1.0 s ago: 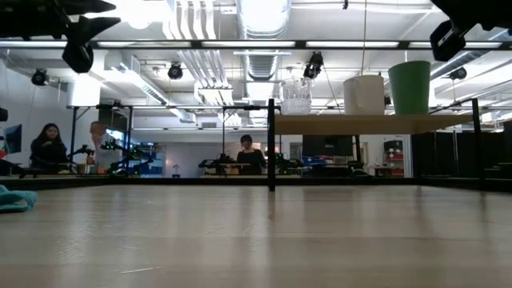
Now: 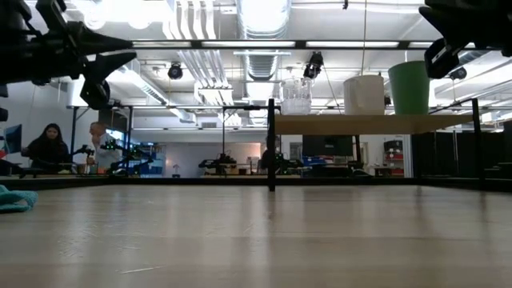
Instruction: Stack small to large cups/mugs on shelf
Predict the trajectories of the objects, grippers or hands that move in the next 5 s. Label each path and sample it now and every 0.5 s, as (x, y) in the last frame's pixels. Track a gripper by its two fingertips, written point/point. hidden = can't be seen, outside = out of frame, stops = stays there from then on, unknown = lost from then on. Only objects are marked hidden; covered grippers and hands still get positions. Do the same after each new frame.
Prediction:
robot's left gripper: (138, 57)/(135, 50) (138, 72)/(136, 65) (137, 90)/(135, 83) (137, 99)/(136, 92) stops
robot's right gripper: (423, 4)/(419, 9) (410, 45)/(407, 49) (410, 70)/(408, 74) (409, 76)/(407, 80) stops

